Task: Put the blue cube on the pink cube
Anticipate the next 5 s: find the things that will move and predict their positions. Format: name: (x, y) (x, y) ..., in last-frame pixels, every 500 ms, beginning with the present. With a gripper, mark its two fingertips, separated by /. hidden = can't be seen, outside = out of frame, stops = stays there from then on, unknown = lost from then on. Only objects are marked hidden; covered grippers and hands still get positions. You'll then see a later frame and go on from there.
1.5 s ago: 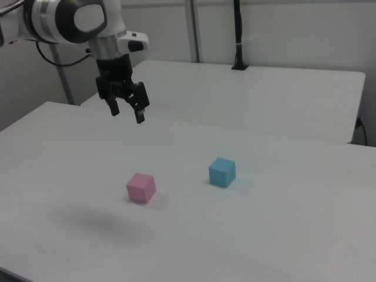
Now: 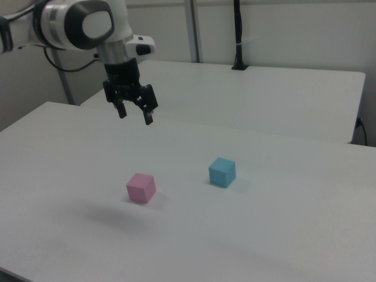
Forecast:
blue cube: (222, 172) (222, 172) (222, 172) (222, 172) (223, 173) (215, 162) (184, 154) (135, 167) (142, 170) (150, 172) (155, 174)
pink cube: (141, 188) (141, 188) (141, 188) (141, 188) (141, 188) (141, 188) (141, 188) (141, 188) (146, 190) (151, 192) (154, 193)
gripper: (150, 123)/(126, 118) (173, 152)/(148, 148) (183, 154)/(159, 151) (228, 167)/(204, 163) (233, 179)/(212, 173) (232, 166)/(218, 163) (180, 156)/(165, 153) (144, 172)/(128, 169) (145, 176)/(130, 173) (158, 180)/(143, 176) (164, 178)/(148, 174)

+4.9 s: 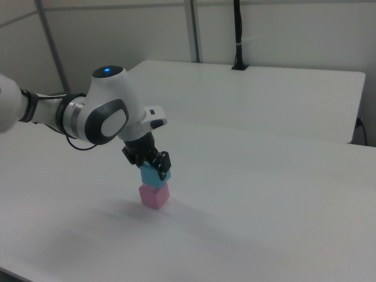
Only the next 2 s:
blue cube: (156, 174) (150, 175) (148, 176) stops
gripper: (165, 178)/(149, 175) (158, 179)/(141, 175) (161, 179)/(137, 174) (134, 155)/(109, 150) unknown

